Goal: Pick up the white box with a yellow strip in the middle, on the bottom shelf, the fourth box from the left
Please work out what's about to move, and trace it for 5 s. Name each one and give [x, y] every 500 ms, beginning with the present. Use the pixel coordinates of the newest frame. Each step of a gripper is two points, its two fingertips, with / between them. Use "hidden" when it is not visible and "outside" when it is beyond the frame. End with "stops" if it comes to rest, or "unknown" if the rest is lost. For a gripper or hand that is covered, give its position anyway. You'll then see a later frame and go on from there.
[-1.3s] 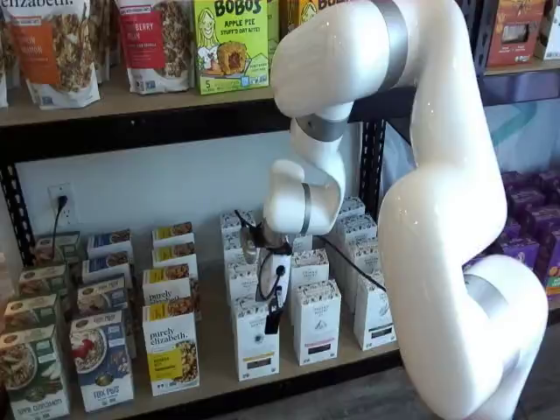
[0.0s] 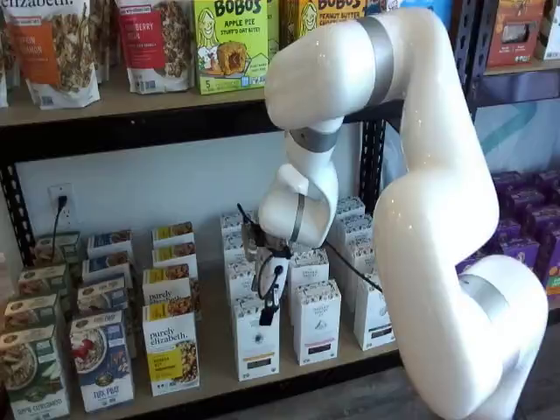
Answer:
gripper: [265, 323]/[258, 292] [263, 320]/[256, 291] [261, 317]/[254, 289] [260, 318]/[253, 290] [262, 320]/[255, 293] [265, 322]/[257, 296] [265, 326]/[257, 300] [263, 329]/[256, 302] [263, 331]/[256, 306] stops

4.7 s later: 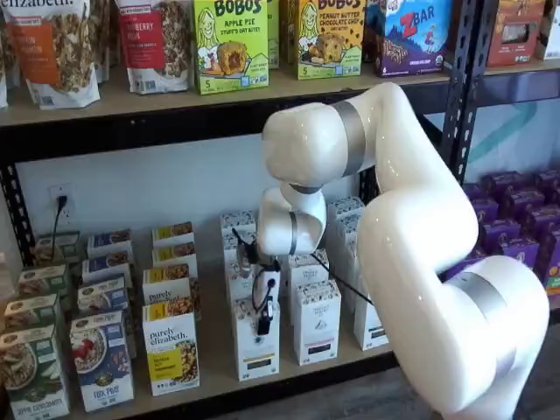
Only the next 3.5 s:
white box with yellow strip: [256, 339] [256, 339] [256, 339] [262, 340] [268, 346] [277, 356] [283, 354] [285, 322]
gripper: [263, 329]/[257, 309] [260, 329]/[255, 312] [259, 328]/[255, 313] [266, 328]/[262, 312] [272, 333]/[267, 317] [281, 342]/[275, 324] [289, 339]/[283, 320] [292, 309]/[285, 290]

